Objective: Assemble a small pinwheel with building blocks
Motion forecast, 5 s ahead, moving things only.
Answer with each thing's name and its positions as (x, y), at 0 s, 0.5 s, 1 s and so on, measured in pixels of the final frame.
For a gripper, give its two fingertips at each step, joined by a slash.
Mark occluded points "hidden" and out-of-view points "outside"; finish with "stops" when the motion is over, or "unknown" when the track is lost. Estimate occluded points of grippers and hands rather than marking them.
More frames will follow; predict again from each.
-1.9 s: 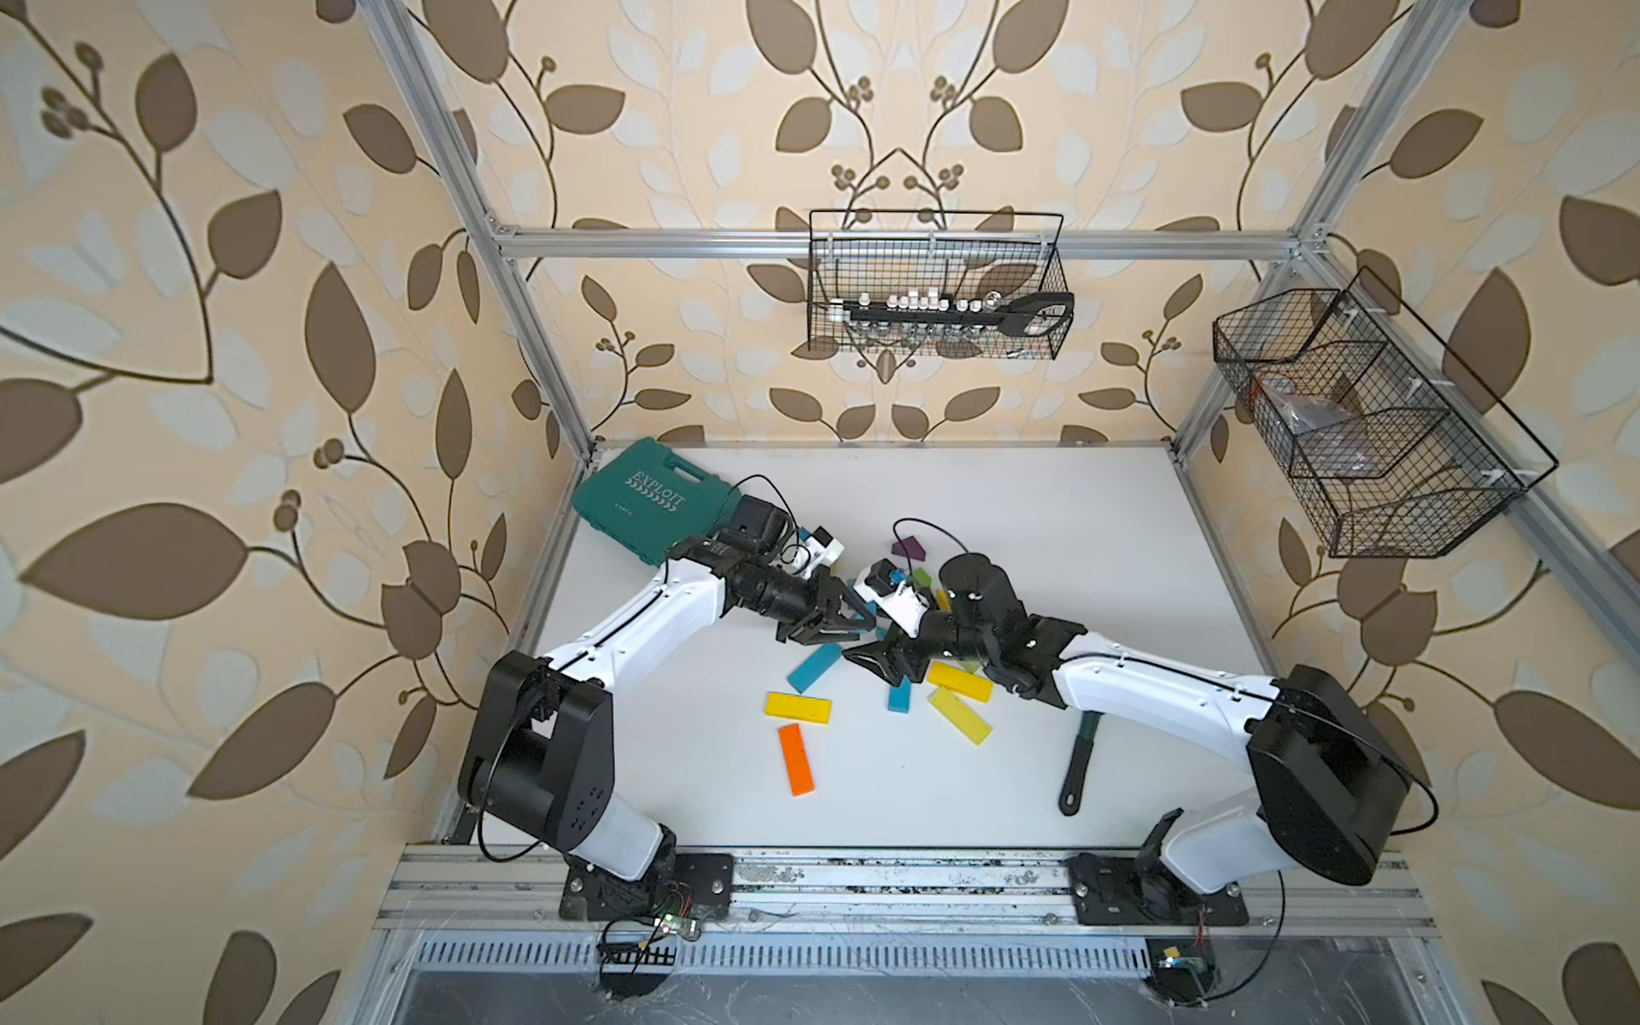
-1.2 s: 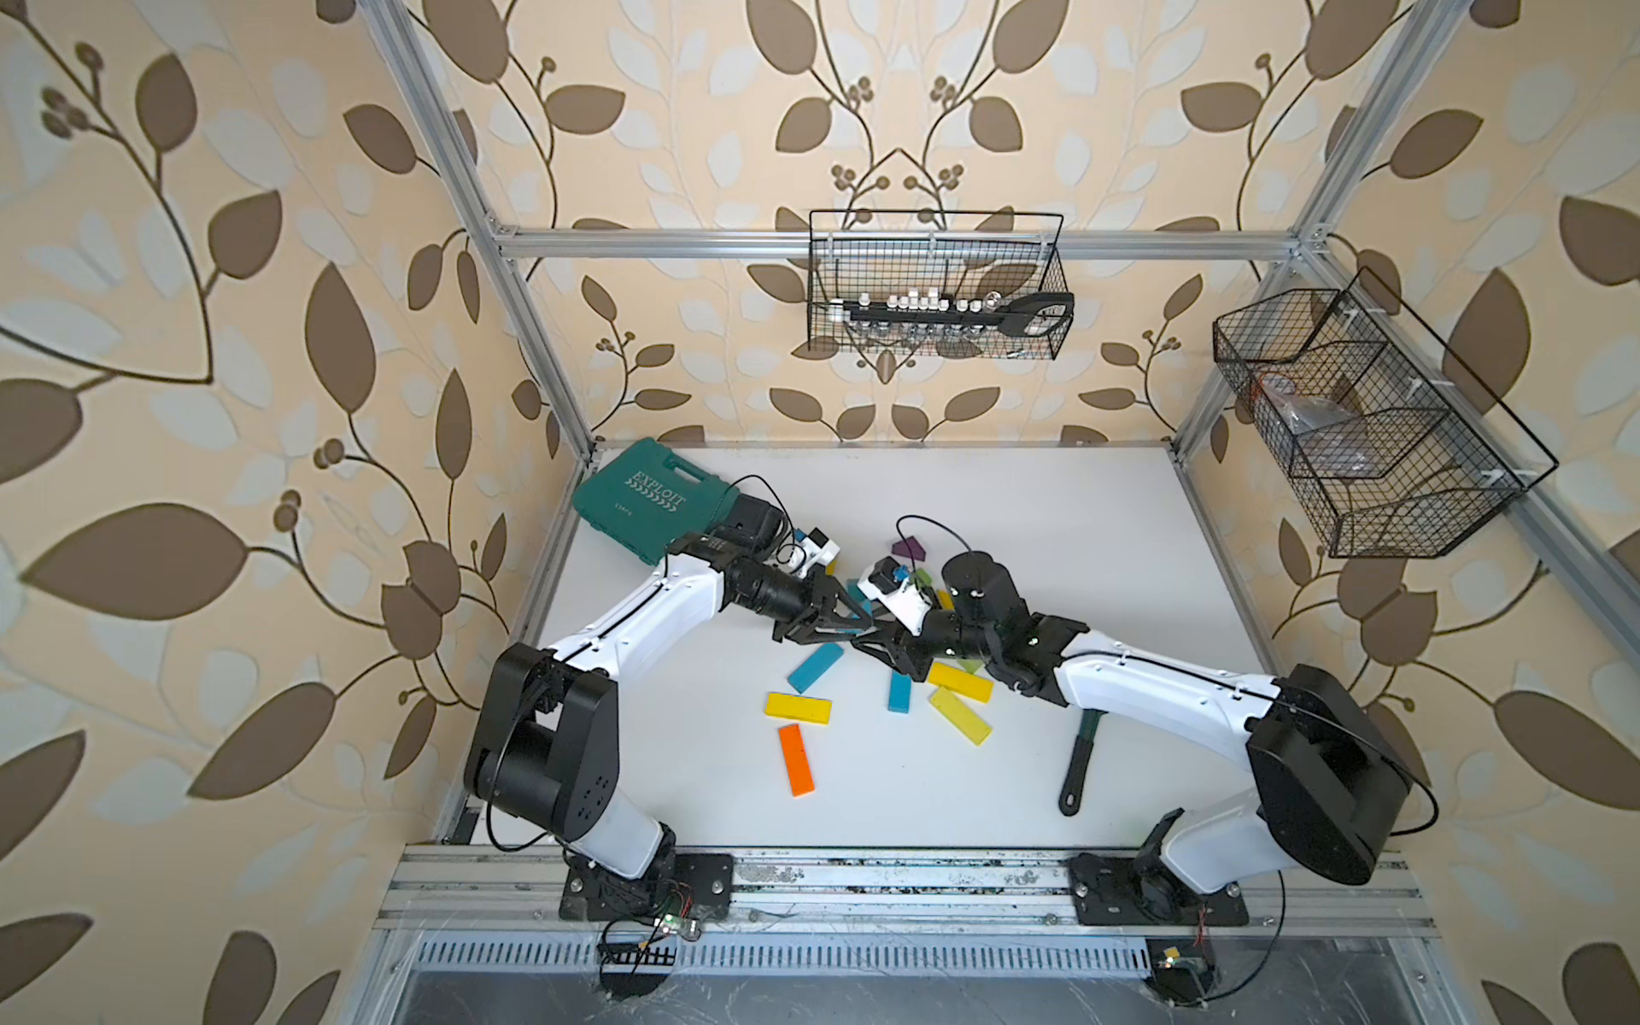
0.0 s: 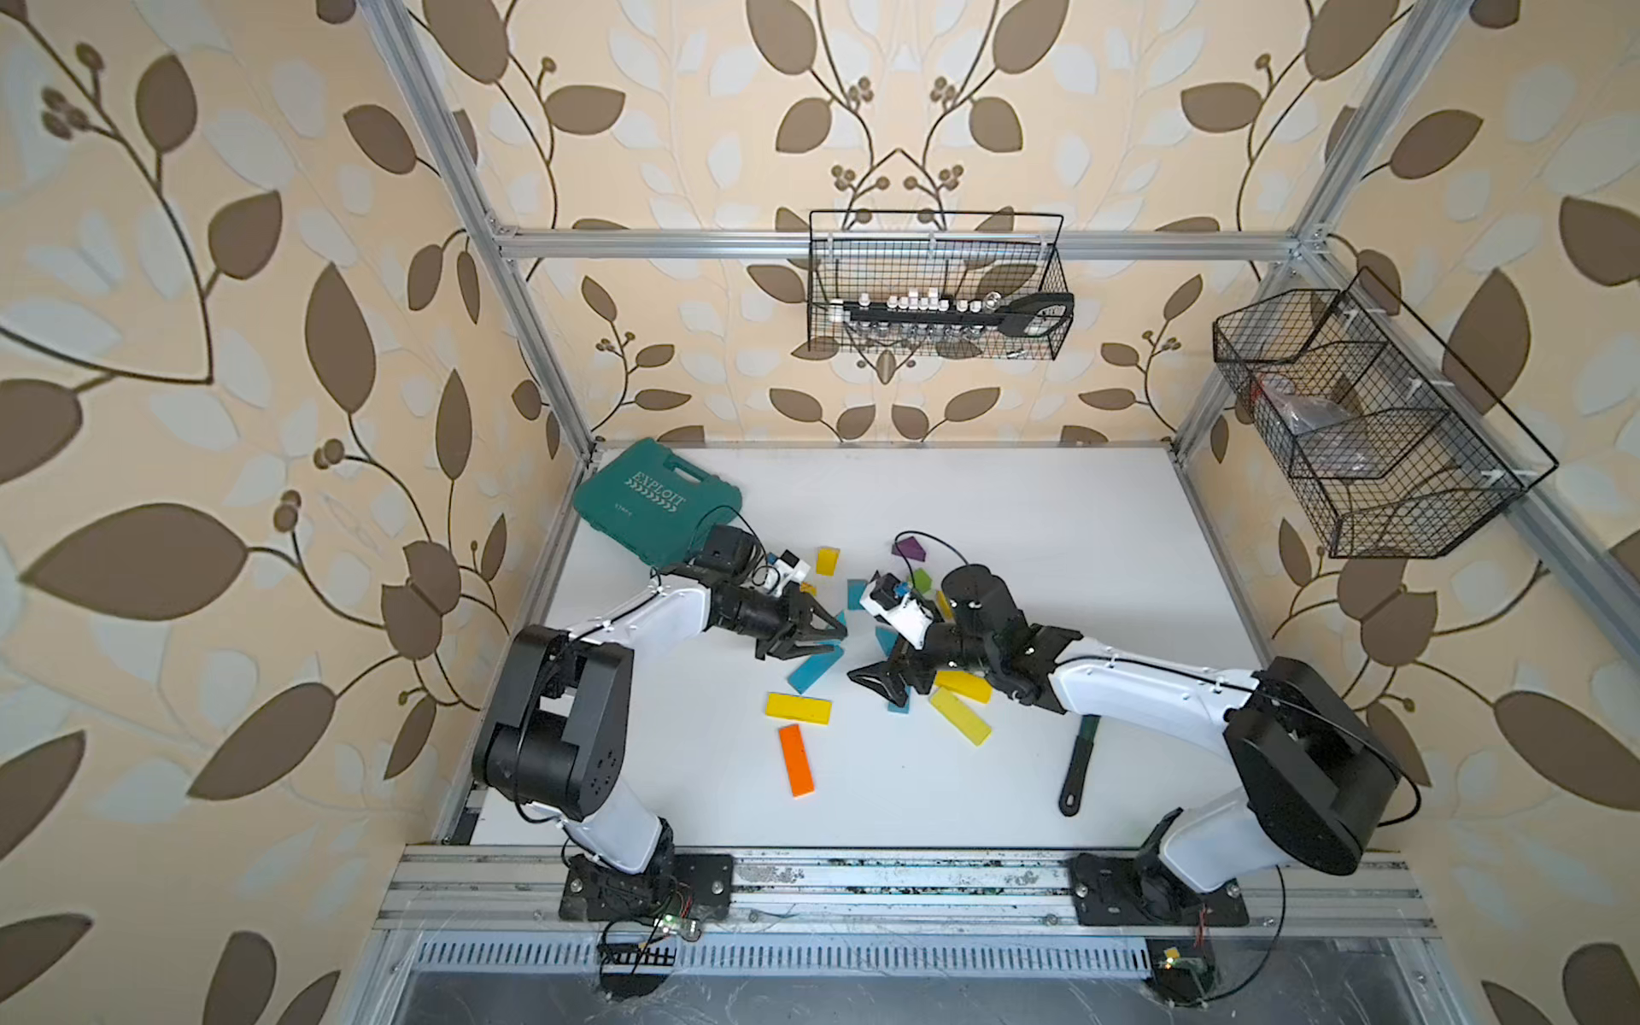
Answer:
teal wedge block: (823, 620) (830, 612) (838, 605) (835, 605) (835, 606) (833, 611) (810, 632) (759, 649) stops
robot's left gripper: (835, 643)/(845, 633) (854, 638)/(863, 630) (851, 624)/(860, 613) (848, 622)/(857, 610) (843, 624)/(860, 604) (822, 628)/(843, 602) (676, 647)/(716, 595) (647, 688)/(697, 637) (655, 691)/(706, 642) (703, 694)/(766, 669) (737, 687)/(785, 672)
robot's right gripper: (851, 675)/(875, 620) (829, 655)/(851, 601) (817, 628)/(843, 590) (817, 625)/(843, 592) (822, 620)/(839, 600) (825, 623)/(840, 607) (794, 639)/(809, 621) (754, 657)/(766, 638) (755, 666)/(781, 626) (839, 668)/(877, 625) (870, 660)/(910, 620)

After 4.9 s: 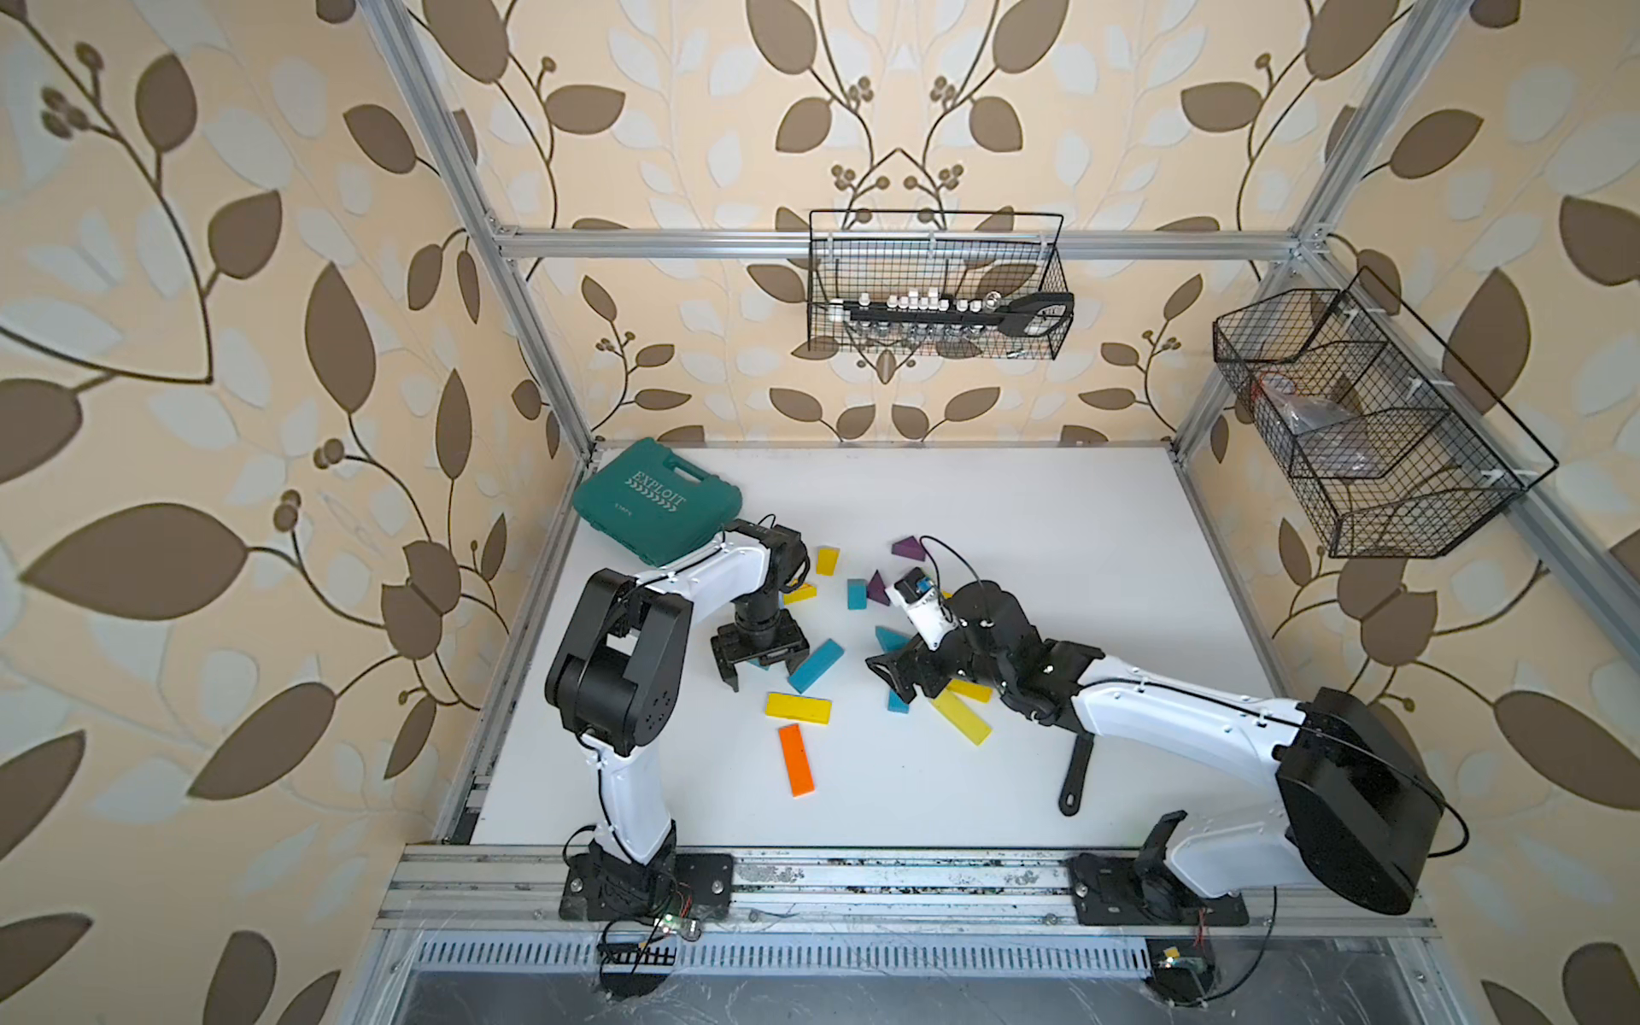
teal wedge block: (764, 653) (758, 656) (753, 656) (746, 649) (745, 644) (744, 643) (745, 640) hidden hidden (743, 628) (745, 622)
robot's left gripper: (737, 687)/(787, 672) (741, 675)/(772, 665) (742, 668)/(768, 661) (719, 658)/(761, 650) (727, 662)/(772, 644) (731, 685)/(749, 674) (725, 671)/(738, 662) (726, 687)/(760, 667) (734, 673)/(757, 660) (730, 656)/(749, 646) (735, 641)/(754, 631)

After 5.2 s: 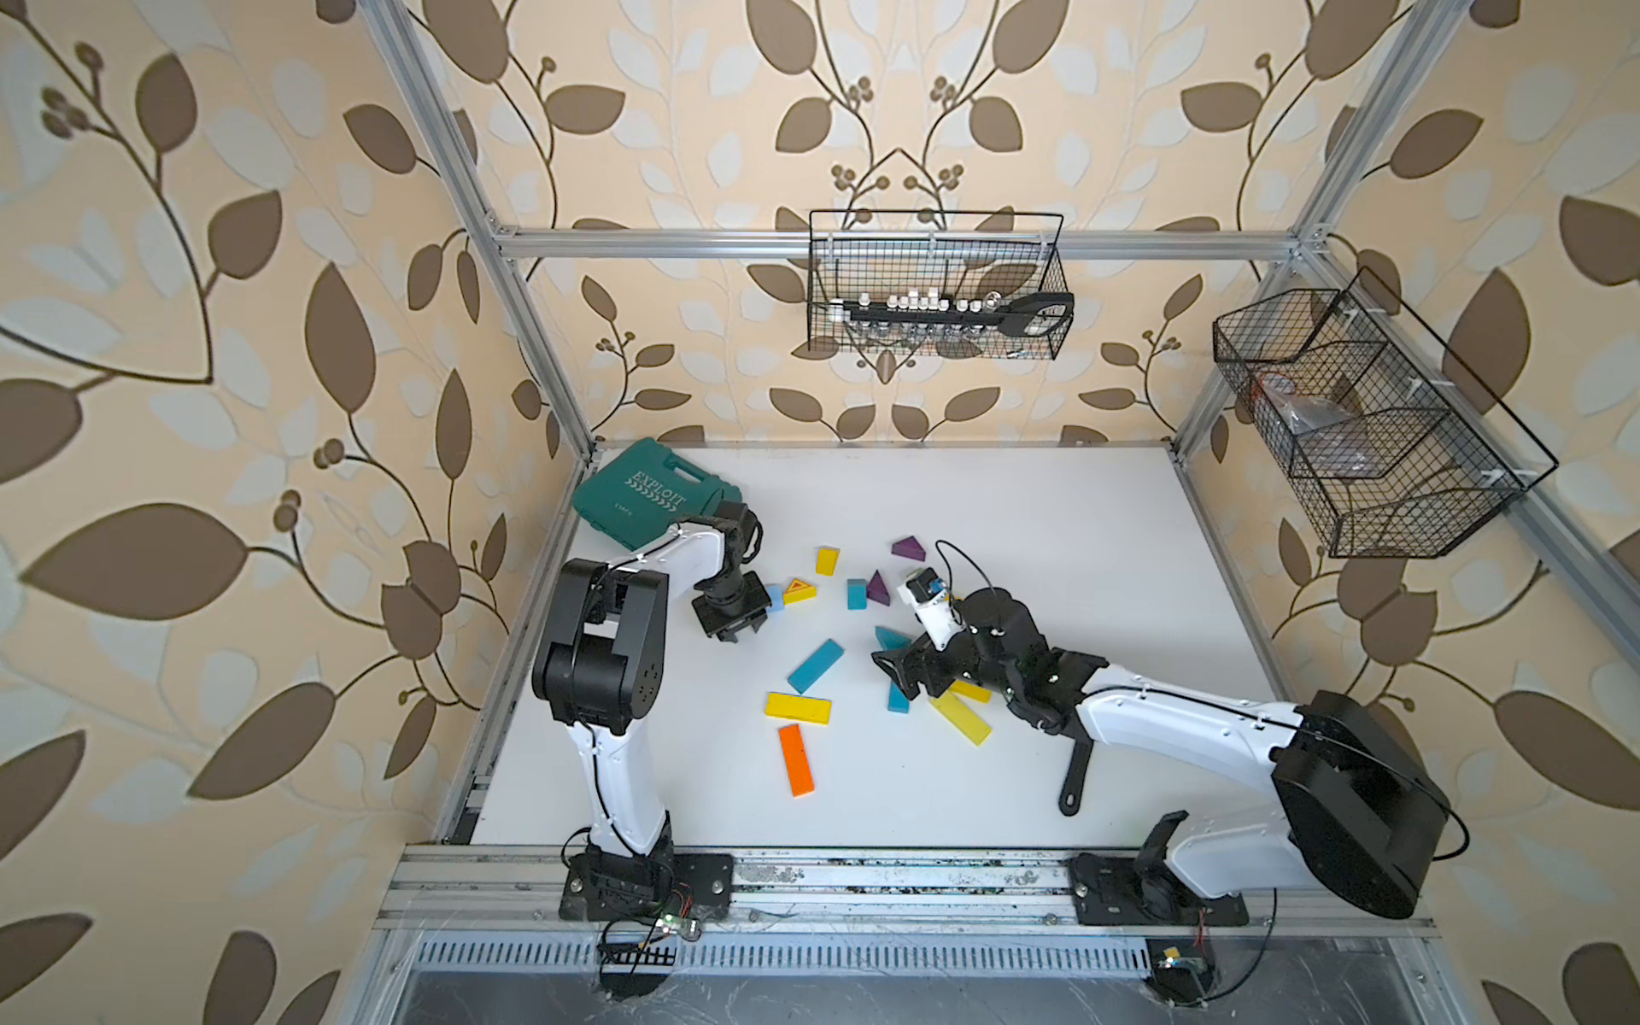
robot's left gripper: (736, 638)/(754, 628) (738, 631)/(764, 619) (712, 622)/(745, 597) (716, 619)/(734, 597) (717, 626)/(733, 604) (720, 622)/(736, 600) (692, 634)/(716, 602) (714, 663)/(726, 646) (719, 650)/(731, 634) stops

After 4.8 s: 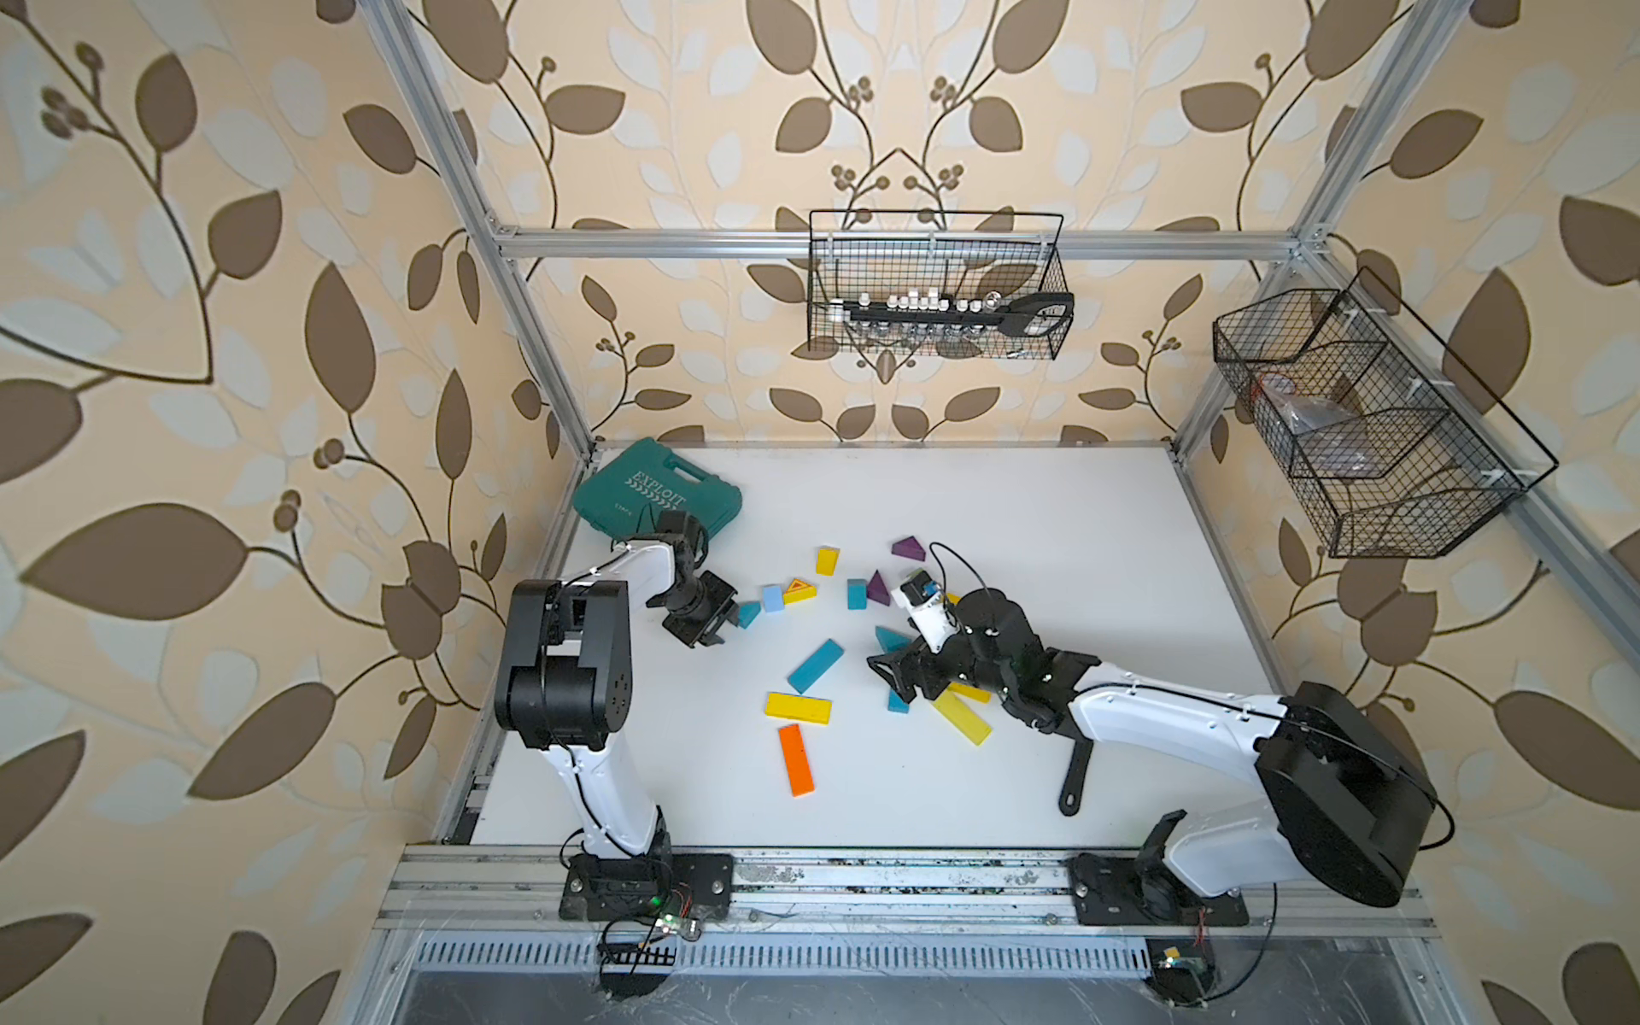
yellow wedge block: (828, 559) (828, 559) (828, 559) hidden hidden hidden (879, 536) (875, 578) (870, 571) stops
robot's left gripper: (721, 640)/(733, 624) (728, 638)/(740, 623) (699, 654)/(736, 615) (657, 619)/(710, 574) (655, 627)/(711, 585) (656, 628)/(712, 587) (705, 622)/(764, 593) (796, 609)/(854, 574) (817, 605)/(861, 555) (842, 596)/(874, 539) (861, 586)/(881, 545)
robot's right gripper: (870, 662)/(908, 626) (870, 662)/(908, 626) (873, 636)/(912, 609) (818, 563)/(864, 559) (813, 562)/(851, 562) (826, 557)/(843, 557) (860, 543)/(874, 547) (868, 580)/(876, 582) (861, 575)/(867, 575) stops

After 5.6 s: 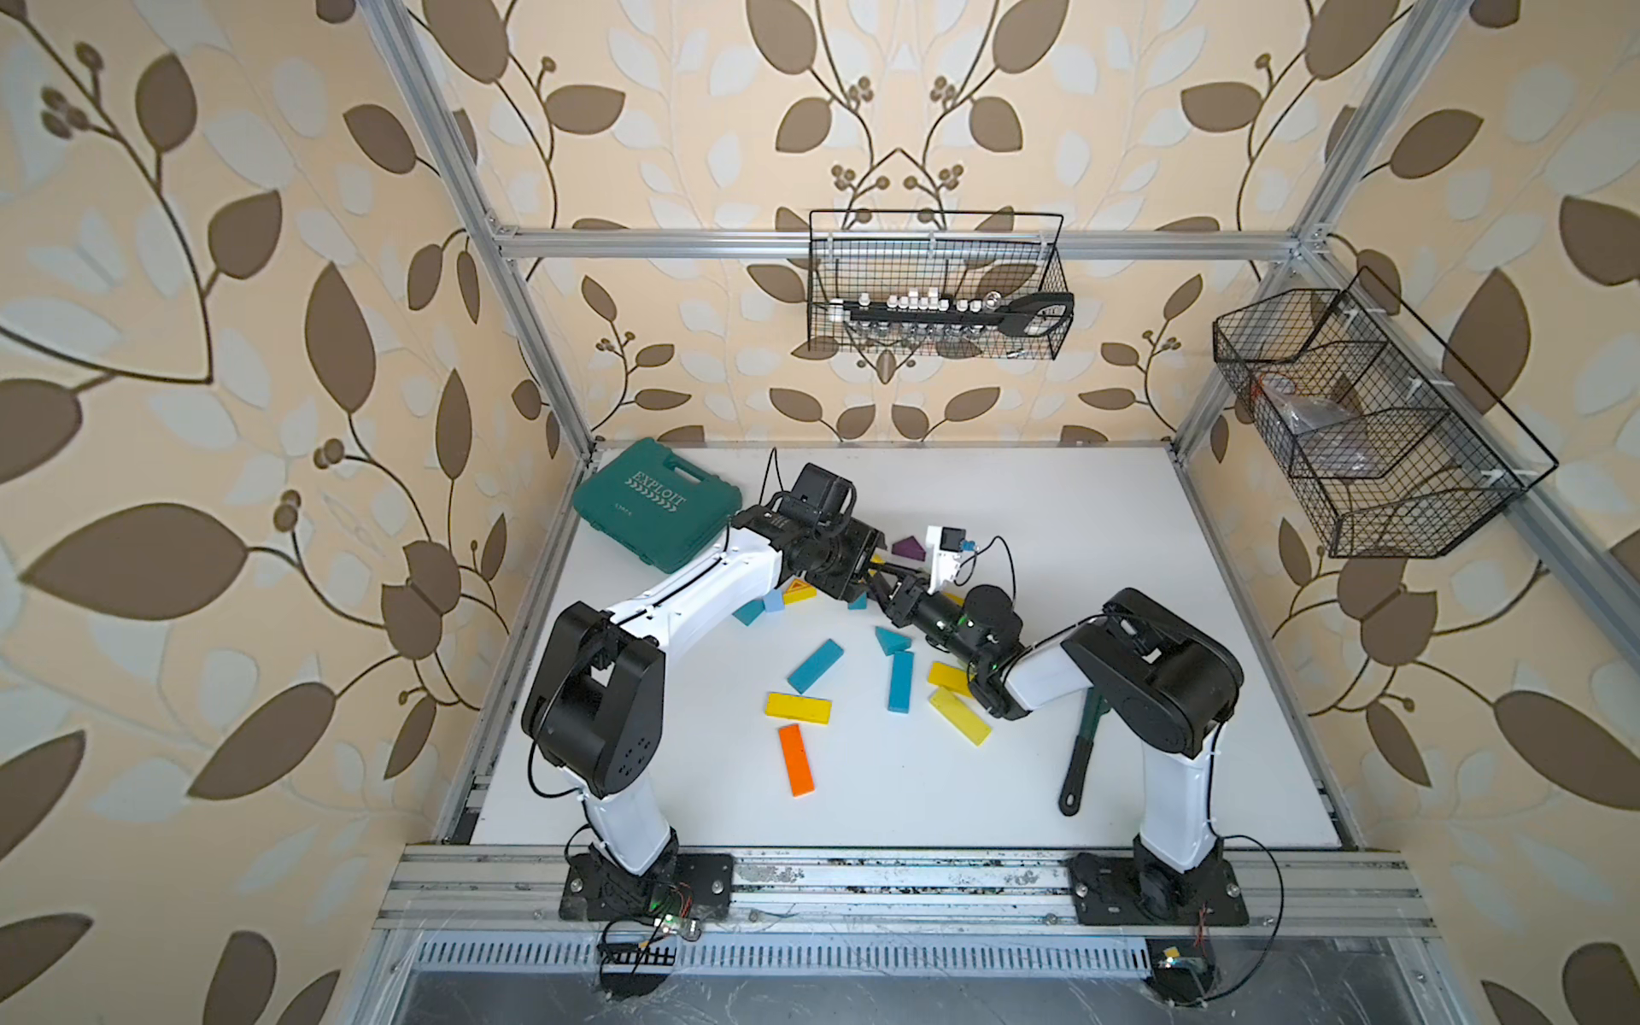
yellow wedge block: (874, 564) (874, 564) (871, 560) (872, 553) (874, 551) (871, 551) (847, 553) (799, 559) (772, 563) stops
robot's left gripper: (868, 582)/(884, 547) (867, 582)/(881, 555) (858, 598)/(878, 549) (867, 571)/(875, 531) (870, 571)/(878, 531) (873, 568)/(880, 534) (841, 566)/(853, 533) (775, 568)/(791, 537) (765, 569)/(780, 541) (759, 578)/(772, 551) (761, 585)/(774, 558)
robot's right gripper: (862, 566)/(869, 565) (862, 567)/(869, 566) (862, 567)/(869, 566) (867, 560)/(875, 559) (871, 556)/(879, 556) (872, 556)/(880, 556) (862, 556)/(876, 556) (868, 581)/(886, 580) (892, 600)/(914, 595) stops

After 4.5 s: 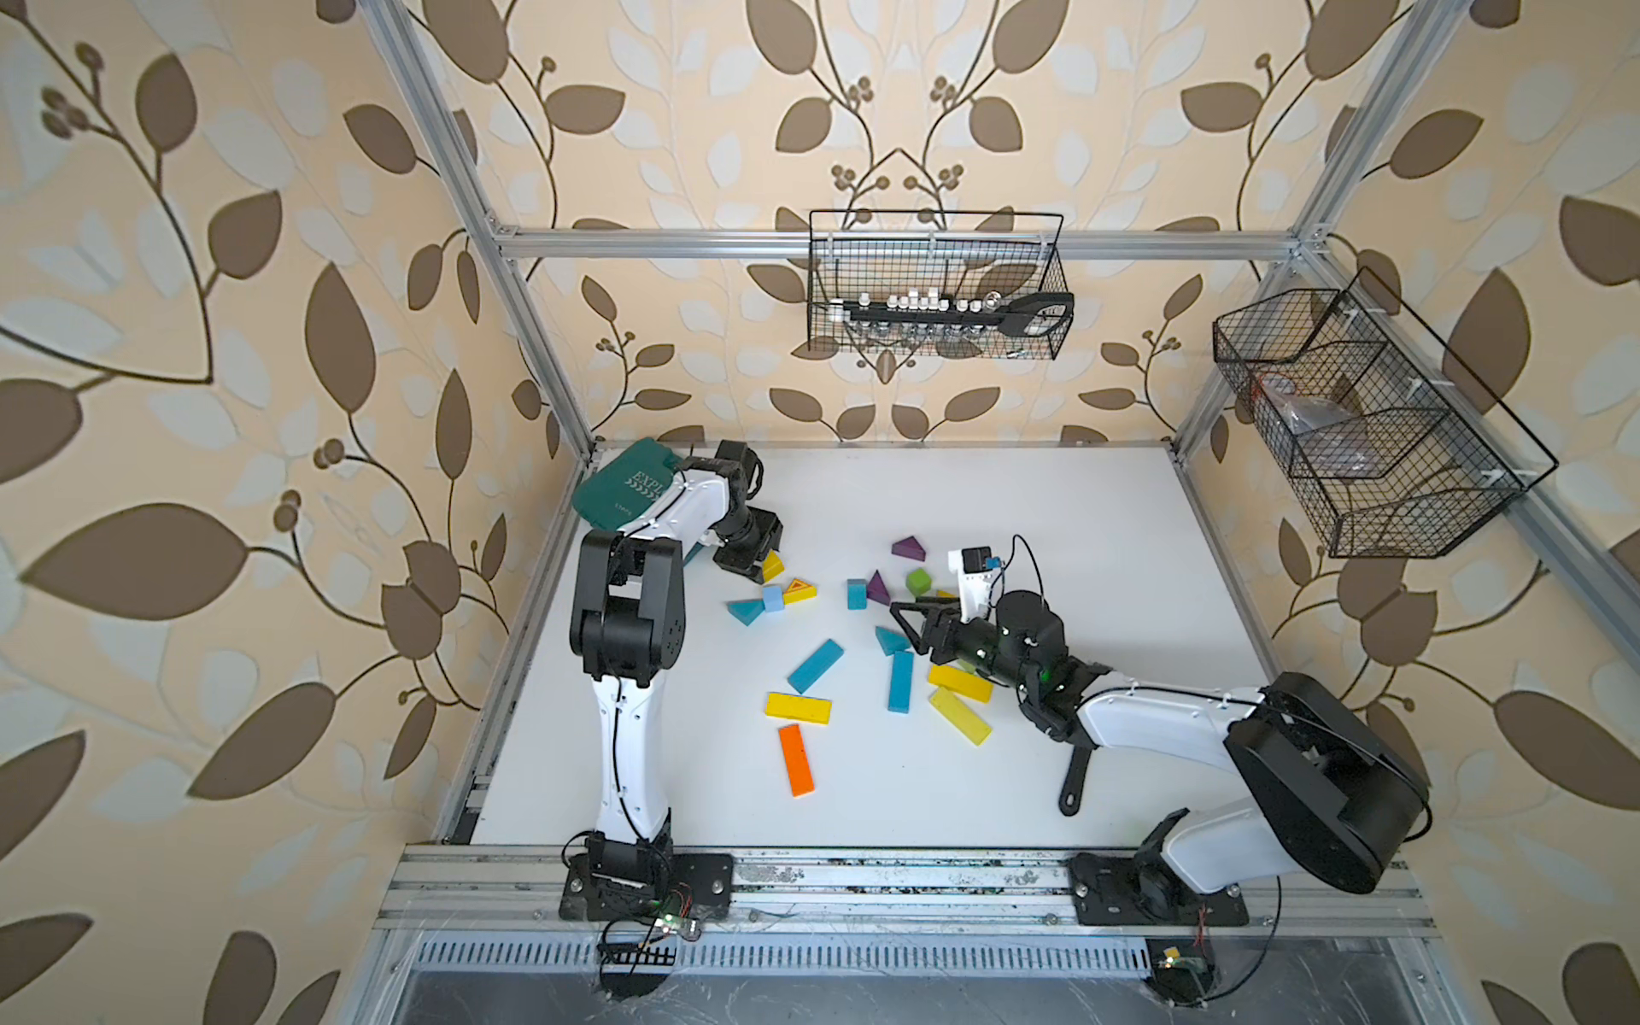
robot's left gripper: (759, 578)/(772, 551) (761, 585)/(774, 558) (759, 584)/(774, 556) (748, 582)/(766, 548) (648, 551)/(676, 491) (595, 603)/(644, 549) (581, 608)/(635, 559) (574, 613)/(628, 563) (570, 615)/(623, 564) (589, 615)/(638, 564) (675, 579)/(706, 544)
robot's right gripper: (892, 608)/(915, 603) (893, 610)/(916, 605) (892, 613)/(917, 608) (889, 612)/(915, 608) (797, 589)/(827, 586) (764, 575)/(795, 570) (759, 566)/(790, 560) (759, 561)/(783, 554) (757, 560)/(775, 552) (753, 566)/(776, 555) (812, 512)/(840, 506)

